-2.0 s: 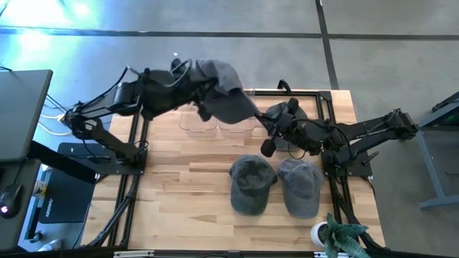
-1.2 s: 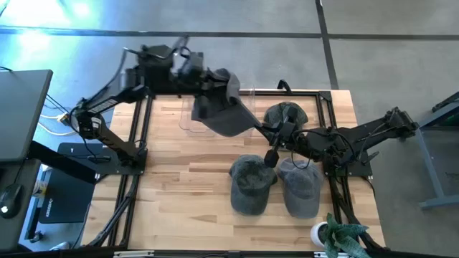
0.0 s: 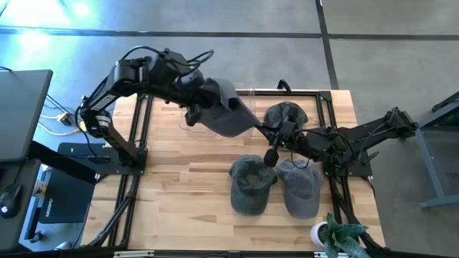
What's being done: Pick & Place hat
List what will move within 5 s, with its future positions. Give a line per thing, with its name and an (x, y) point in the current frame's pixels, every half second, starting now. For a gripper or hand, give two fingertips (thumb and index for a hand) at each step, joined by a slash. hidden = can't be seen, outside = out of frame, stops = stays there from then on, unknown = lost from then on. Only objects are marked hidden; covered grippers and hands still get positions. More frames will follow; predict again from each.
robot's left gripper: (213, 106)/(213, 106) (214, 107)/(214, 107) (223, 79)/(223, 79) (229, 88)/(230, 89) (218, 85)/(220, 91) (212, 62)/(217, 68) (206, 79)/(209, 85) (230, 87)/(232, 92) (233, 90)/(235, 96) (216, 97)/(217, 102) (200, 101)/(204, 106)

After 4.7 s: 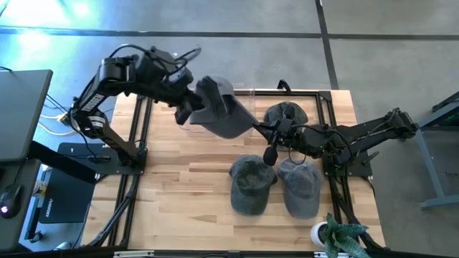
gray baseball cap: (222, 108) (222, 109) (222, 110) (221, 110) (221, 110) (220, 109) (221, 109) (221, 110) (218, 115) stops
robot's left gripper: (202, 101)/(204, 106) (197, 97)/(201, 102) (203, 94)/(206, 98) (212, 107)/(215, 113) (205, 82)/(210, 87) (196, 95)/(198, 100) (227, 105)/(230, 110) (228, 105)/(230, 110) (196, 86)/(198, 93) (190, 83)/(199, 100) (205, 91)/(207, 97)

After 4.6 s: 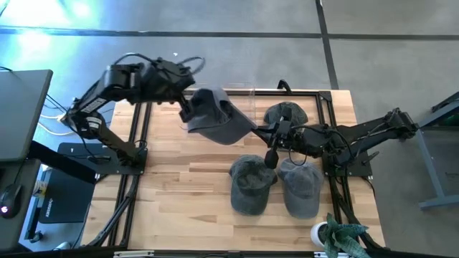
gray baseball cap: (217, 117) (216, 118) (212, 115) (201, 101) (193, 91) (197, 94) (194, 92) (192, 96) (195, 97) (199, 94) (197, 99)
robot's left gripper: (196, 84)/(205, 101) (206, 93)/(206, 96) (203, 94)/(203, 95) (194, 84)/(194, 85) (191, 80)/(191, 81) (194, 85)/(194, 86) (193, 83)/(194, 83) (191, 82)/(191, 83) (191, 90)/(191, 91) (204, 83)/(204, 83) (194, 94)/(194, 94)
robot's right gripper: (251, 129)/(252, 129) (251, 130)/(251, 130) (251, 134)/(252, 130) (252, 138)/(255, 130) (252, 140)/(254, 132) (263, 147)/(264, 140) (270, 120)/(273, 114) (272, 105)/(277, 100) stops

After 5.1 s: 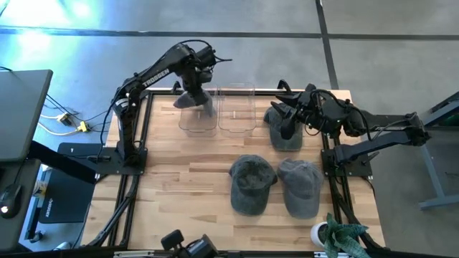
gray baseball cap: (196, 100) (196, 99) (198, 91) (199, 88) stops
human hand: outside outside (186, 244)/(174, 227) (191, 239)/(176, 221) (186, 239)/(171, 220) (182, 253)/(166, 235) (181, 236)/(167, 220) (185, 251)/(168, 233) outside outside outside
robot's left gripper: (195, 96)/(195, 96) (195, 92)/(195, 92) (196, 79)/(200, 82) (197, 71)/(205, 75) (190, 64)/(200, 70) (192, 77)/(195, 80) (191, 68)/(192, 68) (195, 76)/(195, 76) (211, 72)/(211, 72) (208, 66)/(208, 66) (213, 80)/(213, 80)

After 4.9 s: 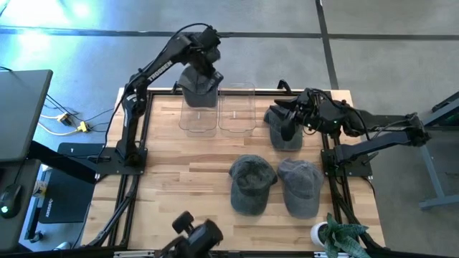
dark green baseball cap: (252, 184) (252, 184) (252, 184) (251, 185) (245, 191) (243, 187) (246, 186) (247, 201) (239, 204) stops
robot's left gripper: (210, 76)/(211, 76) (227, 103)/(227, 103) (224, 133)/(224, 133) (209, 166)/(209, 166) (231, 172)/(231, 172) (239, 166)/(238, 180) (245, 174)/(244, 189) (236, 199)/(235, 202) (236, 203)/(236, 203) (231, 196)/(231, 196) (233, 194)/(233, 194)
robot's right gripper: (270, 106)/(273, 101) (271, 117)/(275, 113) (260, 166)/(265, 157) (260, 176)/(264, 166) (255, 185)/(255, 184) (250, 181)/(250, 181) (251, 182)/(251, 182) (258, 194)/(258, 194) (262, 208)/(257, 201) (267, 224)/(257, 215) (258, 215)/(251, 206)

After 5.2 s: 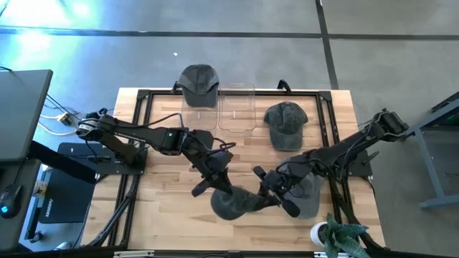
dark green baseball cap: (238, 203) (248, 215) (247, 217) (241, 217) (236, 220) (236, 219) (238, 216) (241, 207) (238, 191) (239, 191) (242, 173)
robot's left gripper: (233, 193)/(233, 193) (240, 194)/(234, 202) (244, 213)/(234, 218) (225, 220)/(223, 221) (232, 216)/(231, 216) (227, 214)/(227, 214) (230, 212)/(230, 212) (241, 183)/(238, 185) (218, 156)/(219, 160) (233, 161)/(232, 168) (228, 137)/(229, 147)
robot's right gripper: (255, 211)/(253, 208) (256, 212)/(256, 212) (256, 212)/(256, 212) (265, 220)/(265, 220) (263, 214)/(256, 208) (270, 228)/(259, 217) (270, 228)/(265, 223) (259, 217)/(259, 216) (245, 184)/(245, 184) (244, 190)/(244, 190) (243, 178)/(243, 178)

